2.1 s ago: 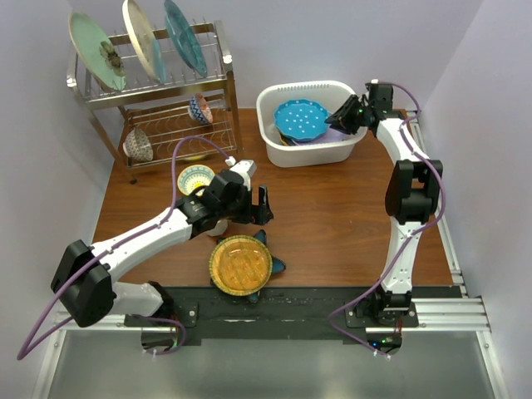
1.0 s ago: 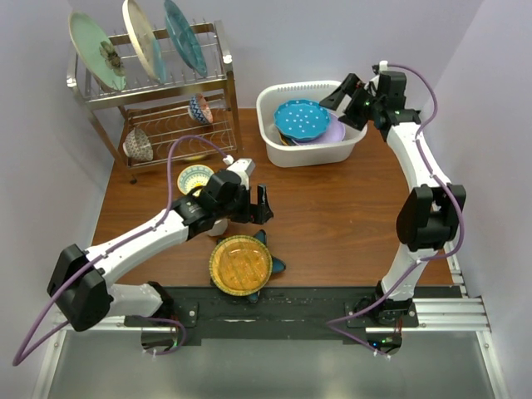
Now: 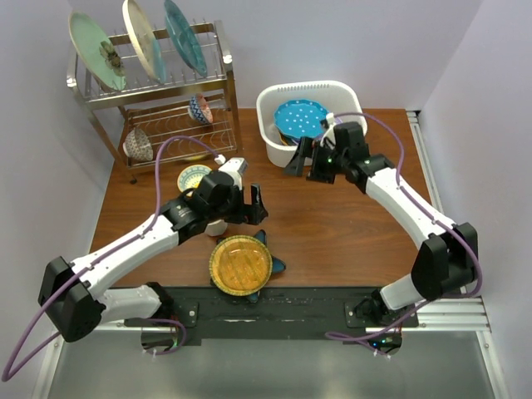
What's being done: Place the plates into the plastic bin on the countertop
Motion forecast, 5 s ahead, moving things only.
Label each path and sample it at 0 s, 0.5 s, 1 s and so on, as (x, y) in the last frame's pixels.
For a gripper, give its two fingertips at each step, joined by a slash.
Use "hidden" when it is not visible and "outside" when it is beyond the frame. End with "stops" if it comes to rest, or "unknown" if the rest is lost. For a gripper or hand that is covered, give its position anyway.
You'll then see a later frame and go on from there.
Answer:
clear glass plate: (241, 263) (241, 263) (241, 263) (245, 263) (251, 266) (254, 267) (252, 267) (249, 265) stops
yellow woven plate: (240, 265) (240, 265) (240, 265) (244, 266) (249, 268) (254, 268) (257, 268) (254, 267) stops
robot's left gripper: (240, 209)/(266, 213) (223, 229)/(249, 230) (209, 252)/(235, 250) (213, 258)/(232, 257) (218, 261)/(235, 260) (223, 264)/(232, 263) (226, 260)/(228, 260) (223, 257)/(225, 257) (219, 258)/(221, 258) stops
robot's right gripper: (284, 172)/(306, 177) (278, 221)/(301, 222) (265, 237)/(285, 236) (267, 246)/(285, 245) (267, 248)/(284, 248) (267, 250)/(283, 250) (267, 251)/(283, 251) (266, 251)/(281, 251) (265, 251)/(276, 251) (263, 259)/(269, 259) (265, 261)/(266, 261)

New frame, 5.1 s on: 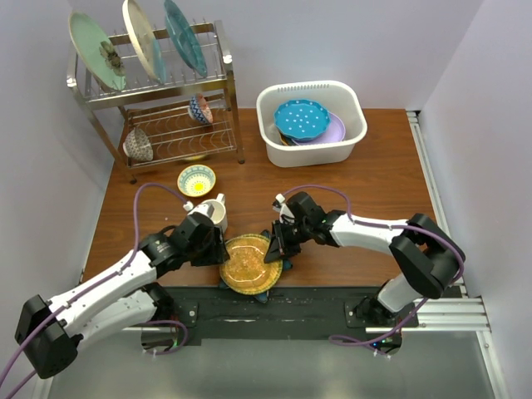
clear glass plate: (246, 262) (242, 253) (234, 232) (256, 191) (268, 156) (281, 129) (299, 117) (301, 110) (300, 114) stops
robot's left gripper: (212, 258)/(228, 256) (207, 243)/(232, 241) (209, 225)/(234, 225) (210, 220)/(235, 221) (224, 223)/(246, 223) (228, 225)/(250, 226) (234, 225)/(255, 225) (236, 225)/(257, 226) (234, 225)/(255, 225) (227, 226)/(249, 226) (220, 231)/(244, 230)
robot's right gripper: (265, 261)/(266, 261) (259, 251)/(260, 251) (253, 229)/(254, 229) (279, 191)/(279, 191) (287, 160)/(288, 160) (305, 131)/(306, 131) (318, 124)/(318, 124) (320, 116)/(321, 117) (316, 122)/(318, 123) (313, 120)/(323, 128) (317, 101)/(332, 111)

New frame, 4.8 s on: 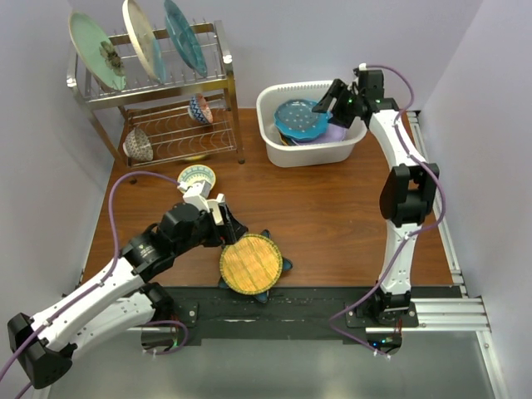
robot's left gripper: (223, 229)/(246, 228) (217, 234)/(241, 233) (216, 238)/(241, 236) (218, 249)/(243, 248) (220, 252)/(244, 251) stops
robot's right gripper: (314, 110)/(329, 120) (316, 113)/(332, 122) (294, 169)/(312, 174) (292, 224)/(306, 226) (286, 241)/(296, 243) (283, 249)/(292, 250) (281, 254)/(290, 255) (284, 262)/(293, 263) (284, 263)/(292, 264) (280, 265)/(289, 266) (278, 265)/(286, 265)

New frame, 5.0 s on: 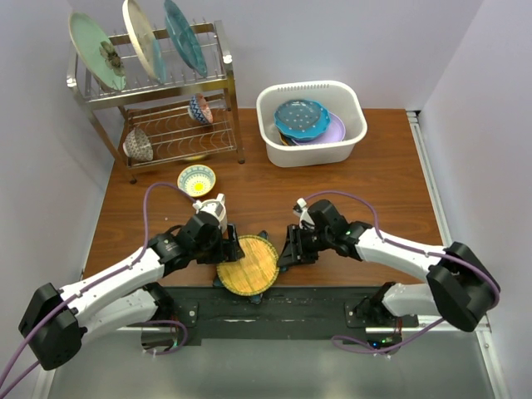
yellow woven plate: (248, 265) (248, 265) (246, 264) (243, 261) (247, 258) (249, 251) (255, 237) (260, 222) (261, 203) (267, 165) (277, 135)
robot's left gripper: (219, 256)/(243, 254) (219, 256)/(242, 255) (217, 257)/(241, 256) (214, 255)/(239, 254) (212, 240)/(239, 238) (206, 229)/(234, 227) (203, 228)/(231, 225) (204, 229)/(232, 226) (211, 234)/(238, 234) (212, 238)/(239, 238) (213, 240)/(240, 240)
robot's right gripper: (277, 265)/(285, 266) (270, 268)/(278, 268) (267, 263)/(270, 263) (265, 258)/(266, 258) (270, 255)/(271, 255) (270, 249)/(271, 249) (273, 238)/(273, 238) (283, 220)/(284, 220) (283, 202)/(284, 202) (289, 165)/(290, 166) (298, 138)/(299, 138)

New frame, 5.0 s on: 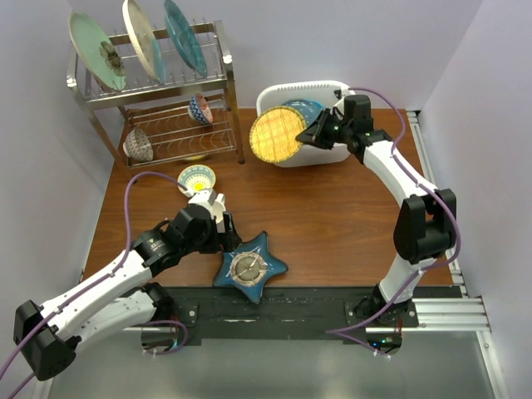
yellow woven plate: (278, 135) (290, 113) (296, 108) (299, 109) stops
robot's left gripper: (213, 240)/(240, 240) (213, 240)/(240, 240) (213, 240)/(240, 240) (213, 240)/(240, 240) (212, 240)/(239, 240) (212, 240)/(239, 240) (210, 241)/(237, 240) (210, 247)/(237, 245) (211, 251)/(238, 250) (213, 255)/(239, 254) (216, 256)/(242, 254)
robot's right gripper: (298, 138)/(299, 139) (308, 118)/(308, 118) (313, 117)/(313, 117) (316, 116)/(316, 116) (315, 118)/(316, 119) (313, 117)/(321, 128) (320, 101)/(333, 114) (308, 142)/(323, 154) (294, 198)/(313, 205) (294, 232)/(312, 237) (286, 246)/(303, 250)

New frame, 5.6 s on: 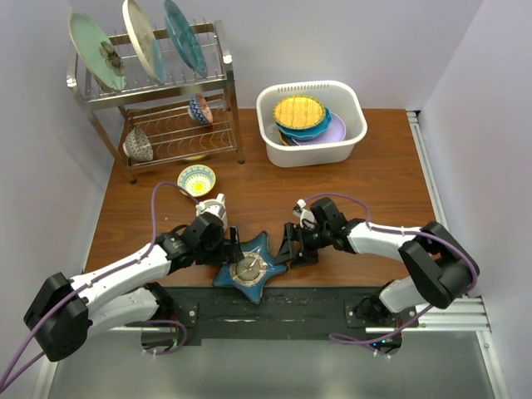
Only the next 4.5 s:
blue star-shaped dish: (249, 268) (246, 264) (244, 261) (245, 259) (252, 255) (260, 246) (274, 228) (277, 204) (277, 184) (277, 170)
robot's left gripper: (217, 257)/(242, 256) (217, 257)/(242, 256) (217, 257)/(242, 256) (215, 255)/(241, 254) (212, 242)/(239, 241) (207, 238)/(235, 238) stops
robot's right gripper: (275, 263)/(289, 265) (271, 268)/(280, 270) (271, 269)/(272, 269) (272, 266)/(274, 266) (279, 264)/(282, 263) (287, 259)/(290, 259) (297, 238)/(301, 238) (300, 225)/(303, 225) (299, 202)/(303, 203) (301, 172)/(304, 172)

